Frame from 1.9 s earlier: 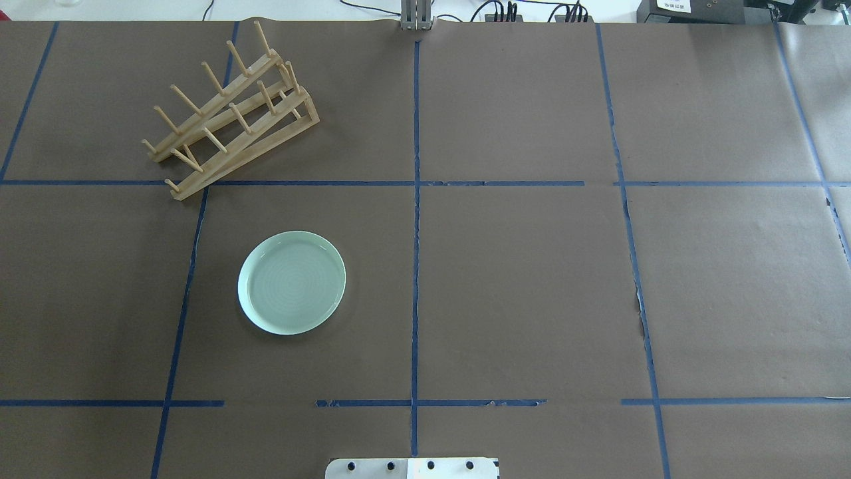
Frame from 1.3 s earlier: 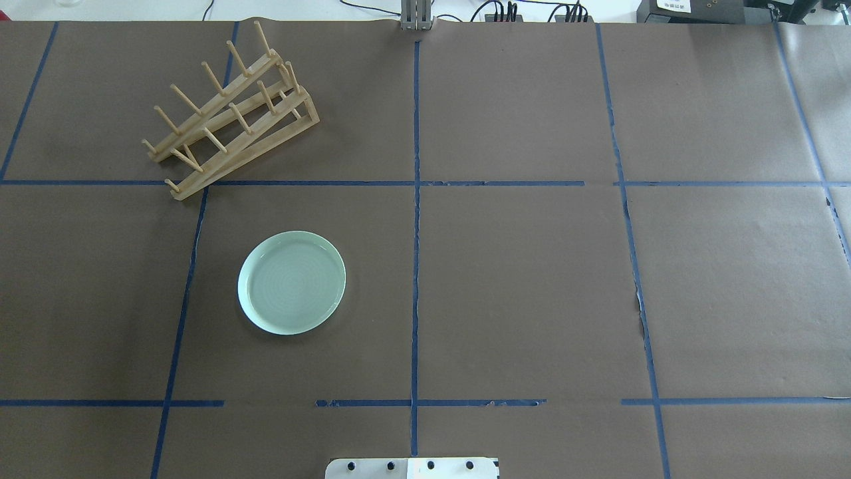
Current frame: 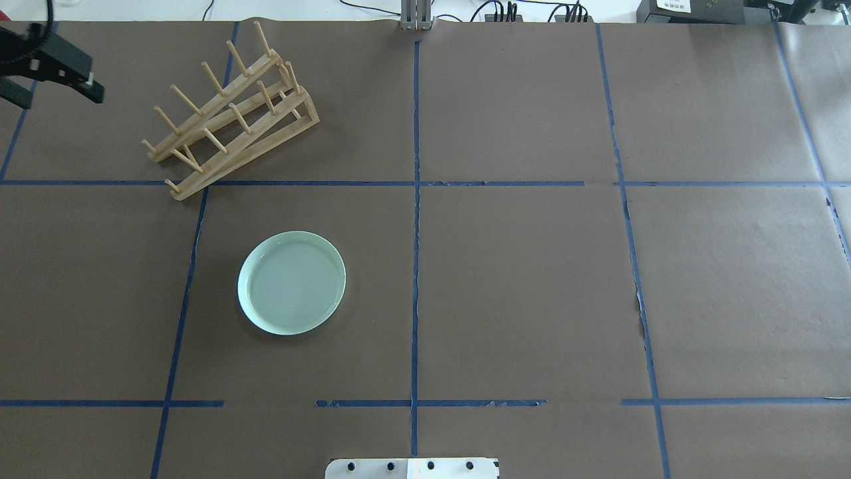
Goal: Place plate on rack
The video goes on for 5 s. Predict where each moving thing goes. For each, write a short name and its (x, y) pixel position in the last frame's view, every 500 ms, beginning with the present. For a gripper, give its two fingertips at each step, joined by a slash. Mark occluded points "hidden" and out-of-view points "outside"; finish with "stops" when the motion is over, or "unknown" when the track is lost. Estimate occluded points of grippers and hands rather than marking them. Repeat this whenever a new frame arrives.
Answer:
pale green plate: (291, 282) (291, 282) (291, 282) (291, 282) (291, 282) (291, 283) (288, 288) (282, 290) (239, 220) (204, 140) (189, 70)
robot's left gripper: (78, 114)/(144, 110) (180, 164)/(244, 164) (244, 220)/(302, 217) (294, 255)/(346, 249) (313, 287)/(363, 281) (321, 290)/(363, 286) (338, 289)/(348, 288) (337, 282)/(340, 282) (301, 225)/(303, 225) (251, 102)/(253, 101) (225, 5)/(227, 4)

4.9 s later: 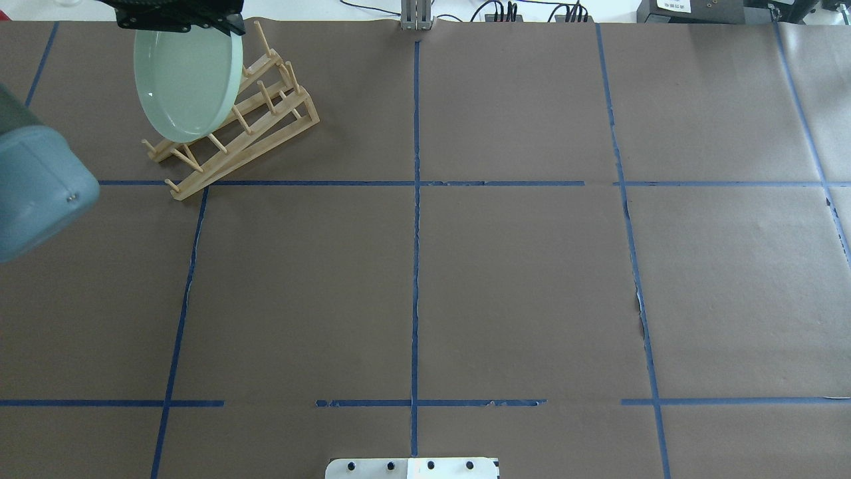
pale green plate: (189, 75) (190, 58) (191, 41) (198, 16) (220, 2) (238, 3) (245, 14) (248, 25) (251, 35) (253, 44) (257, 46)
robot's left gripper: (237, 28)/(239, 28) outside outside outside outside outside outside outside (246, 1)/outside (246, 6)/(247, 5) (246, 9)/(247, 8)

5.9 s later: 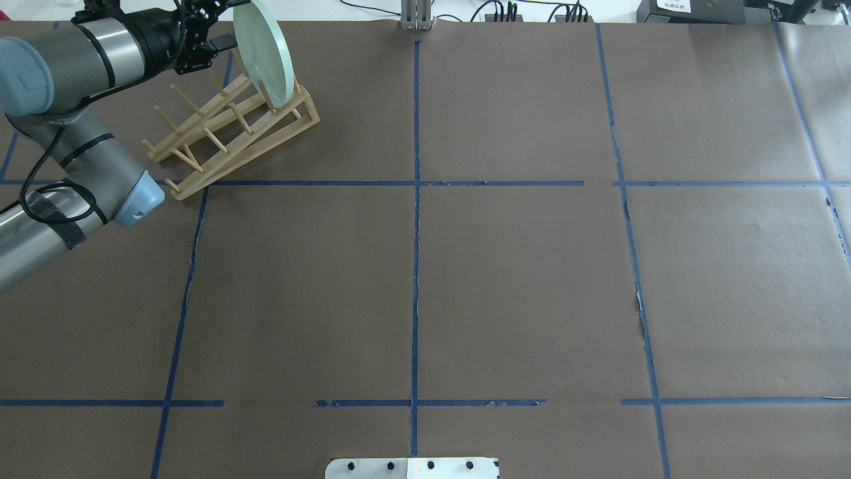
robot's left gripper: (236, 39)/outside (228, 38)/(247, 3) (185, 37)/(224, 19) (119, 30)/(175, 35) (40, 51)/(97, 60) outside outside outside outside stops

